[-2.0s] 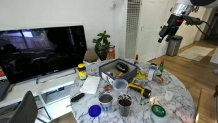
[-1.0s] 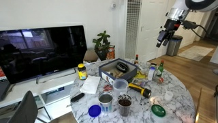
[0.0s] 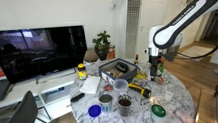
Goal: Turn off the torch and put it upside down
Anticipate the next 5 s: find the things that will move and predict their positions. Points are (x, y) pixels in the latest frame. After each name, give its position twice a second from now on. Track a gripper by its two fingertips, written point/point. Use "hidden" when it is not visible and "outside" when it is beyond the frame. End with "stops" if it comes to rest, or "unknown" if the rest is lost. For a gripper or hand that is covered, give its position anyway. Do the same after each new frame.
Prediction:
gripper: (155, 76)/(153, 81) (151, 79)/(148, 84) (147, 83)/(144, 88) (145, 85)/(144, 86) (143, 86)/(143, 86) (143, 87)/(143, 87) (143, 87)/(143, 87) (142, 87)/(142, 87) (143, 87)/(143, 87) (143, 87)/(143, 87) (141, 83)/(139, 85)

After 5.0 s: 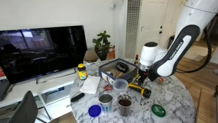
yellow and black torch: (140, 90) (140, 90) (140, 90) (140, 90) (141, 90) (142, 90) (143, 89) (145, 89) (146, 88) (146, 88) (144, 87)
gripper: (141, 83)/(139, 85) (141, 82)/(137, 88) (137, 80)/(134, 86) (134, 81)/(131, 87) (133, 83)/(130, 88) (132, 86)/(130, 89) (132, 85)/(131, 89) (135, 83)/(135, 86) (137, 80)/(137, 84) (138, 80)/(139, 83) (137, 79)/(137, 82)

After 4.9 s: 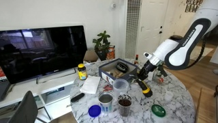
yellow and black torch: (145, 88) (140, 85) (137, 85) (135, 84) (131, 83) (131, 85) stops
gripper: (137, 79)/(137, 82) (134, 76)/(134, 79) (133, 76)/(133, 79) (130, 76)/(130, 80) (129, 73)/(129, 76) (129, 75)/(129, 78) (130, 76)/(131, 81) (134, 77)/(134, 83) (141, 83)/(141, 88) (156, 91)/(159, 98) (160, 85)/(163, 92)

